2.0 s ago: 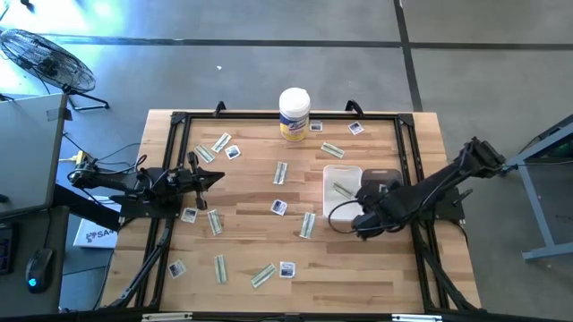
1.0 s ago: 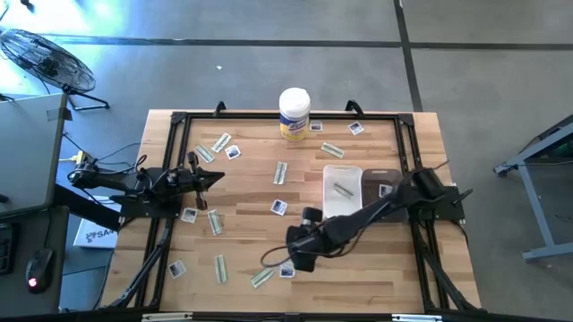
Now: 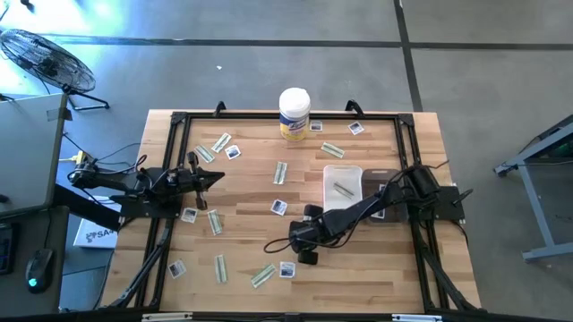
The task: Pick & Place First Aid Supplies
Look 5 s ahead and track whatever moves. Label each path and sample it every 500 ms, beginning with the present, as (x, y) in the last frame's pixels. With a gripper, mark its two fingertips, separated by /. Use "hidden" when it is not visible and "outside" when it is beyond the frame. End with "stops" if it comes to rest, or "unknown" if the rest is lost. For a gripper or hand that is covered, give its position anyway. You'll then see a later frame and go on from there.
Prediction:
robot's right gripper: (301, 237)/(301, 234) (296, 237)/(296, 236) (307, 210)/(307, 210) (336, 200)/(336, 200) (327, 207)/(329, 202) (289, 249)/(290, 243) (286, 279)/(286, 273) (295, 279)/(295, 273) (292, 281)/(292, 276) (289, 279)/(289, 273) (291, 275)/(290, 269)

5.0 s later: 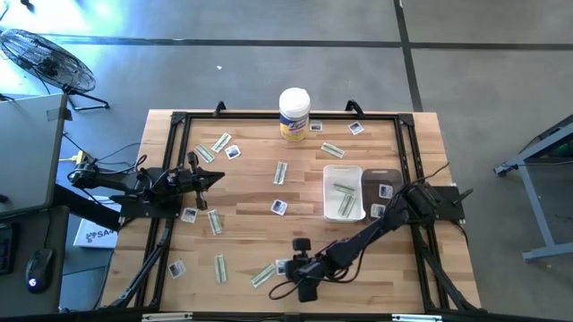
square alcohol wipe packet: (283, 267) (283, 266) (284, 266) (292, 255) (303, 239) hidden hidden hidden (376, 203) stops
robot's right gripper: (291, 275)/(290, 269) (293, 269)/(293, 263) (292, 266)/(292, 262) (294, 259)/(294, 258) (330, 221)/(330, 221) (370, 204)/(370, 204) (376, 199)/(377, 198) (362, 189)/(366, 186) (311, 193)/(313, 189) (286, 199)/(288, 196) (279, 185)/(279, 181)

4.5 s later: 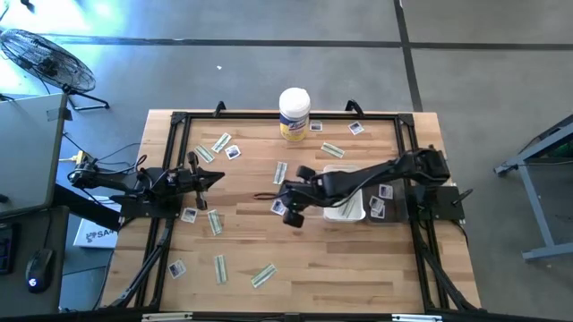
robot's right gripper: (286, 199)/(288, 196) (279, 185)/(279, 181) (278, 182)/(279, 177) (279, 185)/(280, 179) (280, 182)/(281, 179) (280, 182)/(280, 182) (292, 186)/(292, 186) (324, 185)/(324, 185) (333, 192)/(333, 192) (340, 191)/(343, 188) (305, 192)/(308, 187)

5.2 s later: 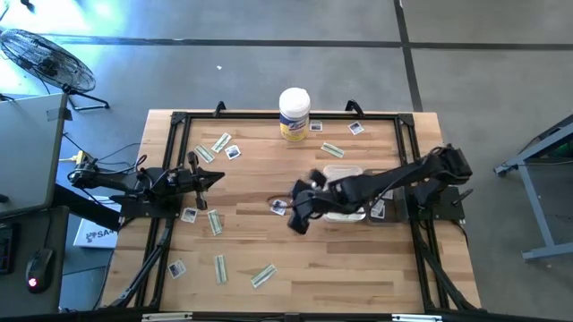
square alcohol wipe packet: (278, 207) (278, 207) hidden hidden hidden hidden hidden hidden hidden (384, 209) (384, 209)
robot's right gripper: (289, 203)/(291, 198) (278, 218)/(279, 211) (278, 216)/(280, 210) (281, 213)/(282, 209) (280, 211)/(280, 211) (292, 205)/(292, 205) (348, 194)/(348, 194) (379, 204)/(379, 204) (381, 205)/(383, 203) (360, 195)/(365, 192) (329, 207)/(332, 203)

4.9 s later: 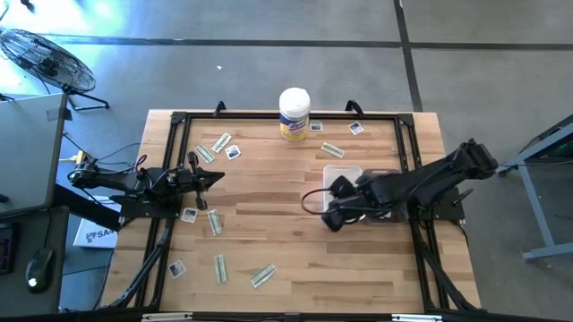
robot's right gripper: (334, 203)/(337, 200) (291, 221)/(293, 217) (264, 268)/(264, 263) (271, 264)/(272, 260) (273, 264)/(273, 260) (260, 279)/(259, 274) (258, 300)/(258, 293) (256, 297)/(253, 286) (259, 292)/(256, 283) (257, 280)/(256, 272) (256, 274)/(256, 272)

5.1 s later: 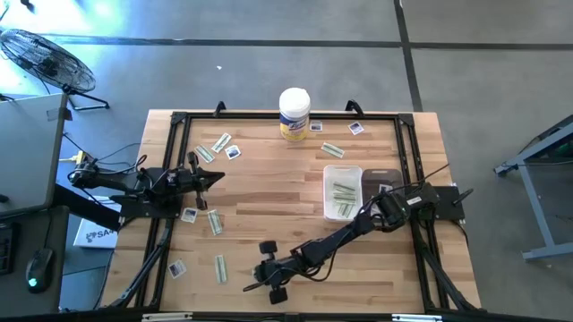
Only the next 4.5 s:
adhesive bandage strip: (263, 269) (261, 262) hidden hidden hidden hidden (348, 194) stops
robot's right gripper: (255, 274)/(255, 273) (253, 269)/(253, 269) (290, 225)/(290, 225) (333, 185)/(333, 185) (342, 181)/(344, 180) (325, 169)/(330, 166) (320, 136)/(326, 133) (336, 119)/(341, 117) (324, 133)/(328, 131) (321, 144)/(326, 140)

